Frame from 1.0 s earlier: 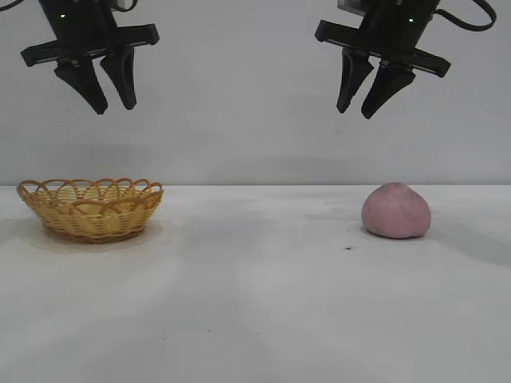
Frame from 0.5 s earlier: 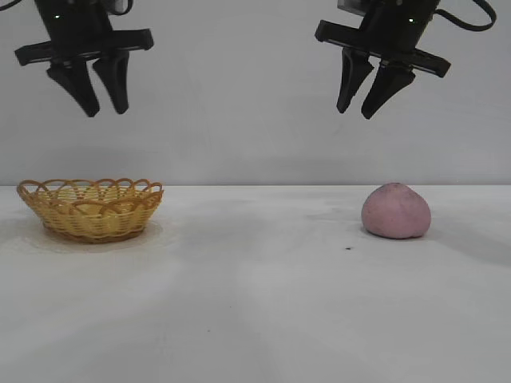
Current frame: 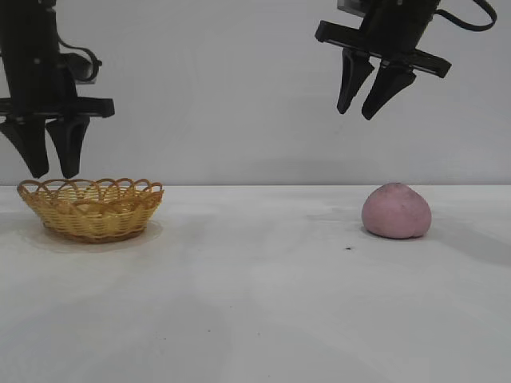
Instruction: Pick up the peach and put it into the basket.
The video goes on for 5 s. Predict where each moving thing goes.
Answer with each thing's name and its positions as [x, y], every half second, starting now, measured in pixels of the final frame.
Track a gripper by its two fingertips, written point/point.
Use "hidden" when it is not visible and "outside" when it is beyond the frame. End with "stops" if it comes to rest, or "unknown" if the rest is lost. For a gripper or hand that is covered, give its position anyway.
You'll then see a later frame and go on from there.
yellow wicker basket: [91, 209] [135, 198] [212, 178] [220, 222] stops
robot's left gripper: [51, 183]/[73, 184] [88, 197]/[93, 197] [150, 194]/[150, 194] [148, 228]/[155, 225] [130, 216]/[171, 197] outside/[18, 185] outside outside stops
robot's right gripper: [342, 119]/[358, 123] [342, 119]/[358, 123] [343, 120]/[359, 124] [343, 120]/[359, 124] [343, 120]/[359, 124] [342, 126]/[357, 130] [340, 132]/[356, 136] [341, 133]/[357, 137] [342, 136]/[358, 140] [353, 144]/[369, 147] [392, 182]/[410, 185]

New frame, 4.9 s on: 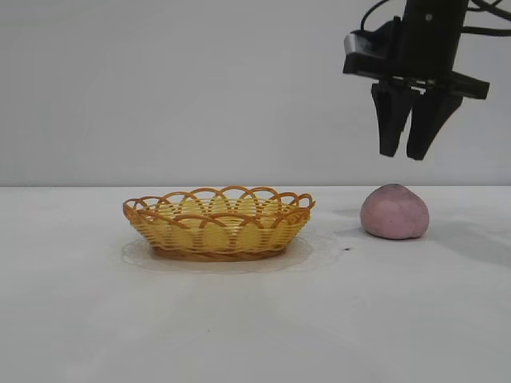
pink peach: [396, 211] [368, 181] [228, 168] [236, 206] [237, 212] stops
robot's right gripper: [389, 163]/[407, 166] [368, 183]/[368, 183] [223, 151]/[223, 151] [210, 176]/[227, 179] [213, 138]/[239, 144] [396, 123]/[421, 128] [445, 128]/[472, 131] [506, 33]/outside outside stops

